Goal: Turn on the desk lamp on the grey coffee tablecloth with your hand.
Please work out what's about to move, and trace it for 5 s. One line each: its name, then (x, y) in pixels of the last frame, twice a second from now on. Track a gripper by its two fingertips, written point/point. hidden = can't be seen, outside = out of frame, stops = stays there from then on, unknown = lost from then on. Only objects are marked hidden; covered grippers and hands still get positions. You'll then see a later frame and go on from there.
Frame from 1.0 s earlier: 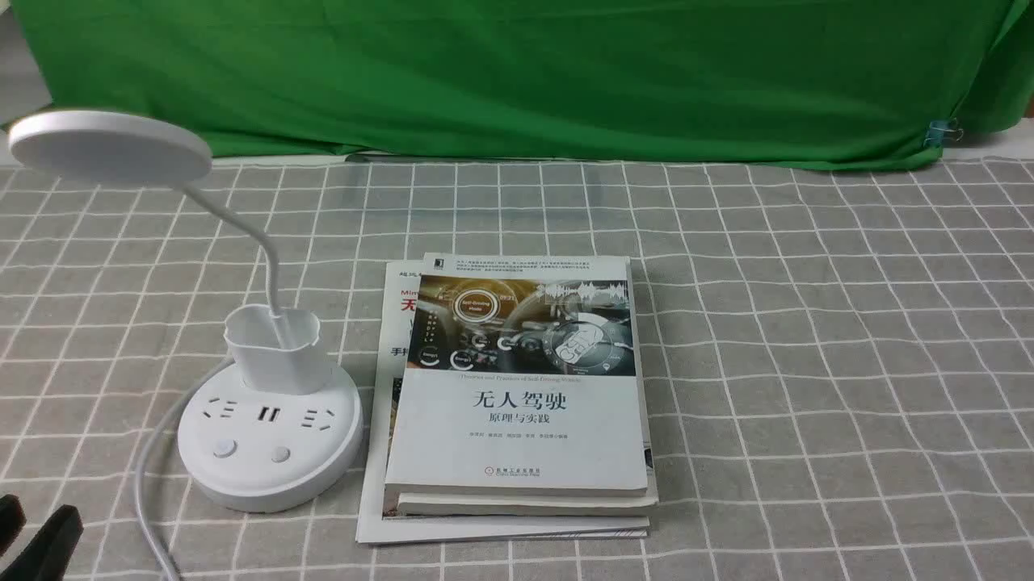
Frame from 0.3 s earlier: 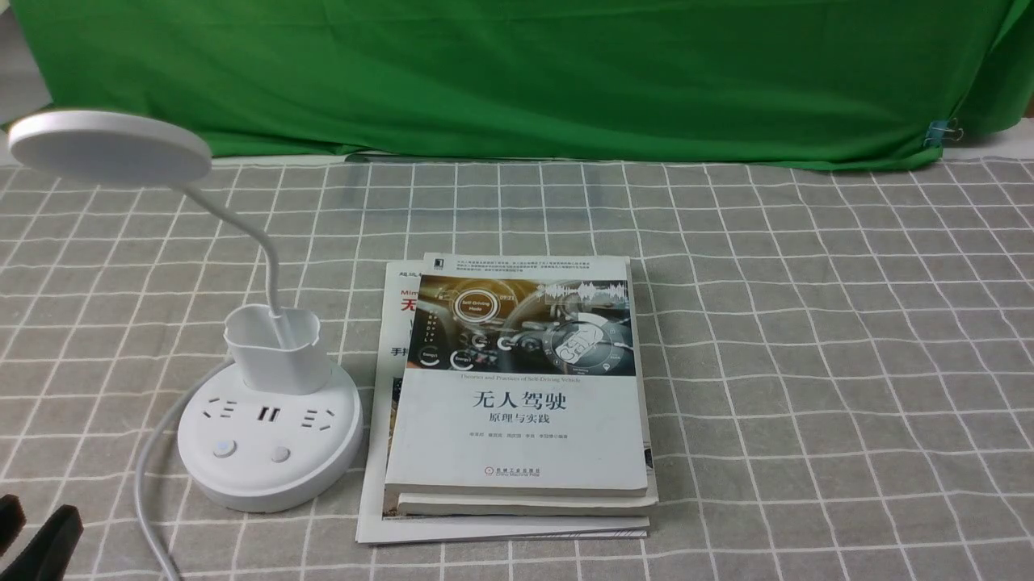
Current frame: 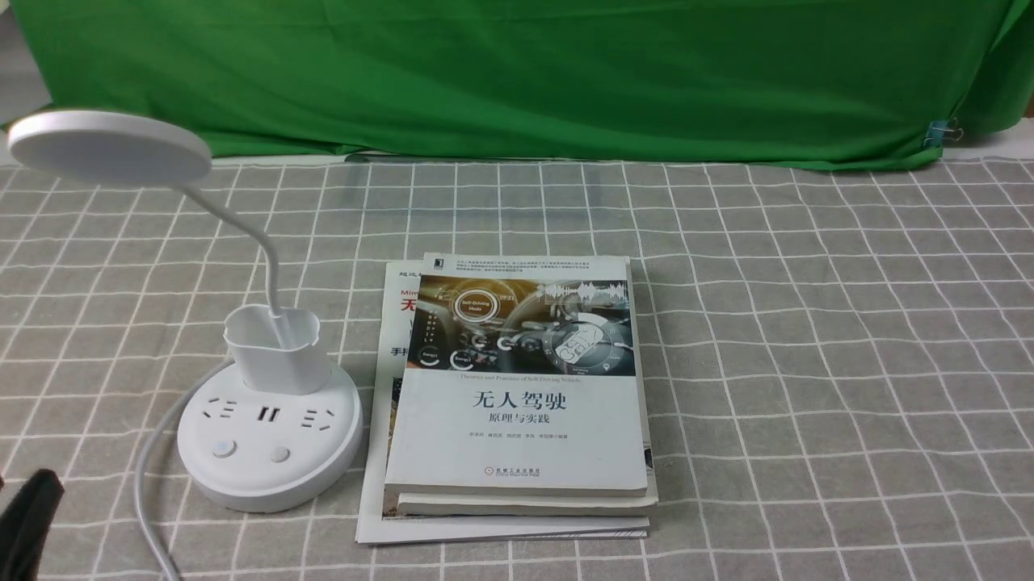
robot's left gripper: outside/(45, 491) outside outside (136, 417)/(174, 414) (263, 440)/(264, 440) (279, 439)/(280, 439) (286, 447)/(286, 448) (287, 446)/(288, 446) (292, 420)/(293, 420) (297, 438)/(298, 438) (297, 437)/(298, 438)

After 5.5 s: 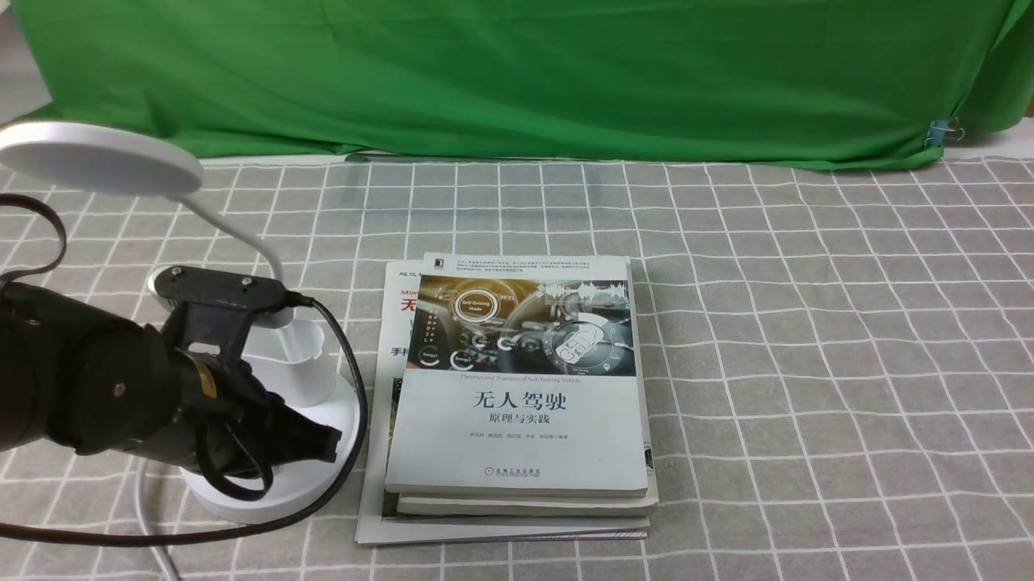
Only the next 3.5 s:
robot's left gripper: (281, 444)/(281, 444) (284, 467)/(285, 467) (229, 415)/(229, 415) (105, 476)/(105, 476) (63, 455)/(64, 455) outside (45, 520)/(46, 520) (44, 519)/(45, 520)

